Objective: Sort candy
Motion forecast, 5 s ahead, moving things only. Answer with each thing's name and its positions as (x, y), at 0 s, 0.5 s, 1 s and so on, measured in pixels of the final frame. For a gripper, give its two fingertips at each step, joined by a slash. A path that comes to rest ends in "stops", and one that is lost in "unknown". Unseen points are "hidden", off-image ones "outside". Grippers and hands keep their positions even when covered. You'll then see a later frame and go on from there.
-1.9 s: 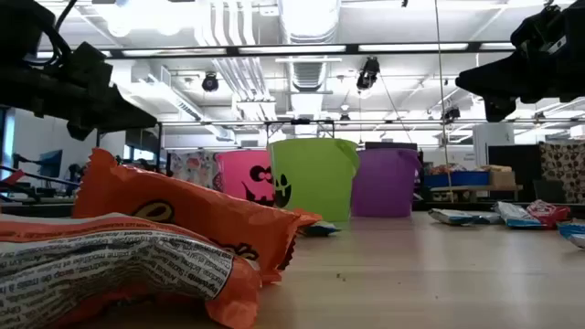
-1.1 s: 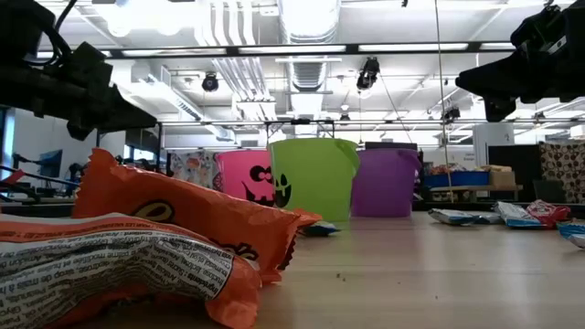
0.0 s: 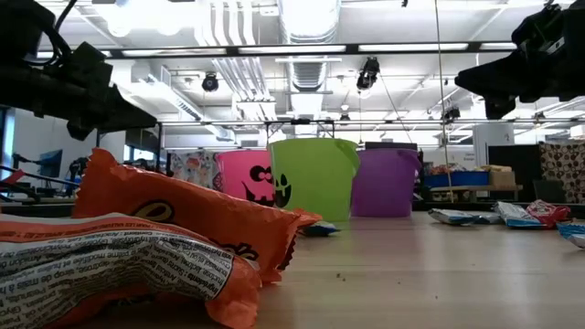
red candy packet: hidden hidden hidden hidden hidden hidden hidden hidden (167, 129) (217, 119) (250, 123)
robot's left gripper: (154, 123)/(155, 122) (154, 123)/(155, 122) (157, 33)/(156, 29) (105, 114)/(107, 112) (115, 132)/(118, 131) (97, 192)/(118, 196) (105, 218)/(120, 224) (115, 207)/(118, 208) (200, 89)/(201, 86) (236, 97)/(238, 96) (255, 129)/(257, 128)
robot's right gripper: (456, 88)/(454, 91) (440, 83)/(441, 86) (416, 67)/(419, 70) (412, 83)/(415, 85) (410, 83)/(413, 84) stops

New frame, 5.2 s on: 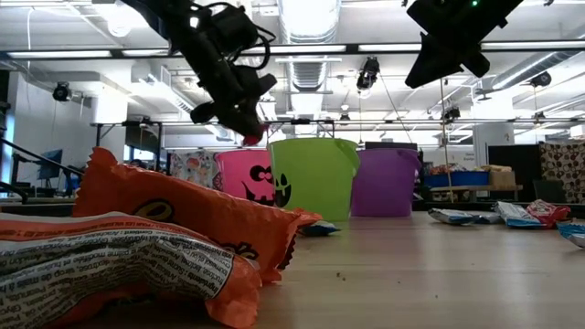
blue and white candy bar: (452, 217) (452, 217) (452, 217) (452, 217) (445, 218) (436, 182) (415, 114) (394, 100) (381, 117) hidden hidden
robot's left gripper: (255, 138)/(258, 137) (254, 124)/(266, 118) (248, 49)/(256, 41) (222, 31)/(231, 23) (219, 29)/(228, 20) (216, 34)/(225, 26) (212, 42)/(221, 34) (206, 53)/(215, 44) (198, 63)/(198, 48) (182, 95)/(177, 75) (194, 147)/(177, 136)
robot's right gripper: (407, 84)/(410, 85) (406, 86)/(409, 89) (435, 148)/(452, 154) (441, 196)/(462, 198) (445, 224)/(462, 224) (443, 192)/(450, 193) (411, 91)/(415, 96) (392, 104)/(396, 107) (379, 120)/(384, 122) (371, 122)/(383, 126) (369, 97)/(379, 102)

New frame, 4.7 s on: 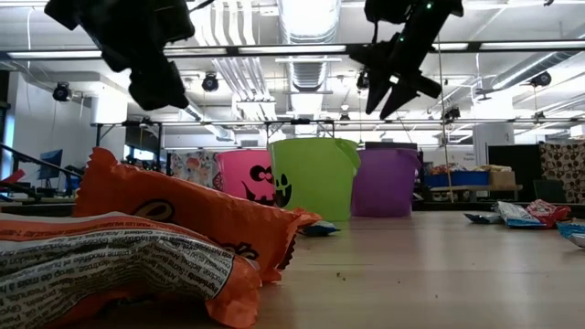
orange candy packet: hidden hidden hidden hidden (225, 123) (270, 58) (301, 116) hidden hidden hidden hidden
robot's left gripper: (182, 104)/(172, 86) (212, 176)/(192, 168) (220, 222)/(206, 223) (209, 228)/(208, 228) (201, 130)/(201, 130) (256, 68)/(256, 68) (284, 122)/(284, 122) (291, 127)/(293, 126) (286, 102)/(290, 100) (250, 59)/(252, 54) (229, 52)/(232, 47)
robot's right gripper: (369, 112)/(380, 116) (369, 96)/(380, 101) (374, 99)/(385, 104) (374, 99)/(385, 104) (367, 89)/(376, 95) (351, 59)/(360, 66) (364, 60)/(373, 67) (369, 64)/(378, 71) (381, 72)/(390, 78) (430, 87)/(443, 92) (471, 125)/(489, 129)

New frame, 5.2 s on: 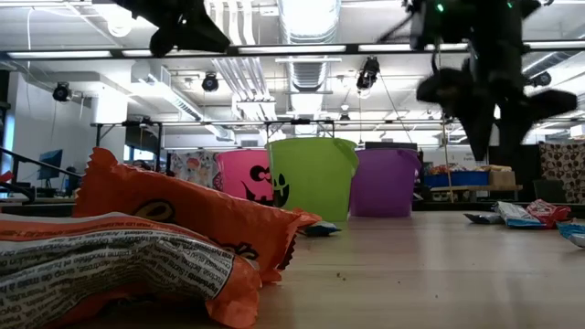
blue and white candy bar: (516, 216) (508, 218) (506, 218) (440, 137) (354, 69) (292, 60) (275, 90) (275, 110) (295, 116) (335, 117) (368, 125)
silver candy bar: (498, 218) (491, 218) (484, 218) stops
robot's left gripper: (225, 48)/(228, 44) (223, 50)/(226, 47) (223, 51)/(226, 48) (222, 51)/(226, 48) (197, 88)/(201, 84) (188, 98)/(193, 95) (189, 104)/(193, 100) (178, 116)/(182, 112) (176, 129)/(180, 126) (175, 142)/(180, 139) (171, 146)/(176, 143)
robot's right gripper: (484, 163)/(506, 166) (499, 209)/(521, 212) (501, 211)/(503, 211) (444, 150)/(444, 150) (350, 47)/(350, 48) (290, 54)/(290, 54) (282, 85)/(282, 85) (276, 108)/(276, 108) (301, 104)/(301, 104) (338, 111)/(338, 112) (374, 123)/(374, 123)

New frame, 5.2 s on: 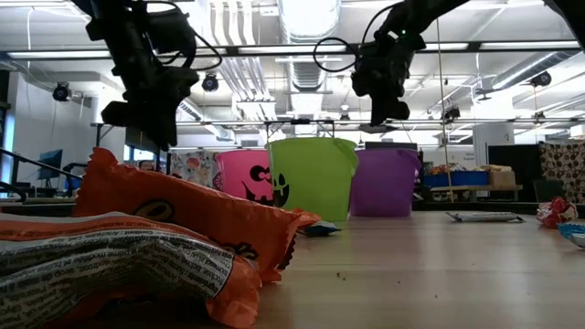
red candy packet: hidden hidden hidden hidden hidden hidden (183, 120) (248, 78) (255, 120) hidden hidden
robot's left gripper: (165, 149)/(171, 146) (150, 158)/(168, 150) (150, 183)/(172, 178) (162, 199)/(179, 197) (154, 211)/(166, 212) (163, 209)/(164, 209) (198, 111)/(198, 110) (253, 82)/(254, 81) (256, 120)/(258, 120) (252, 127)/(257, 125) (236, 117)/(242, 115)
robot's right gripper: (375, 125)/(375, 125) (378, 127)/(381, 131) (374, 125)/(380, 131) (363, 114)/(369, 121) (354, 108)/(360, 116) (353, 99)/(359, 107) (351, 78)/(358, 86) (345, 73)/(353, 81) (350, 64)/(357, 73) (353, 66)/(362, 75) (379, 73)/(389, 81)

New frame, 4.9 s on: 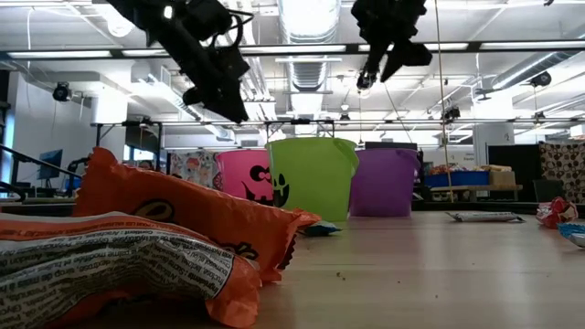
orange candy packet: (276, 221) (276, 221) (276, 221) (276, 221) (276, 221) (276, 221) (274, 218) (266, 190) (272, 133) (304, 97) (297, 113)
robot's left gripper: (239, 120)/(244, 118) (230, 94)/(233, 88) (193, 60)/(190, 44) (222, 71)/(225, 55) (241, 146)/(250, 127) (253, 210)/(269, 201) (250, 231)/(260, 228) (244, 217)/(244, 216) (273, 104)/(274, 104) (299, 96)/(299, 96) (289, 115)/(289, 115)
robot's right gripper: (374, 72)/(383, 81) (387, 59)/(398, 69) (390, 28)/(396, 43) (386, 9)/(387, 26) (415, 24)/(415, 42) stops

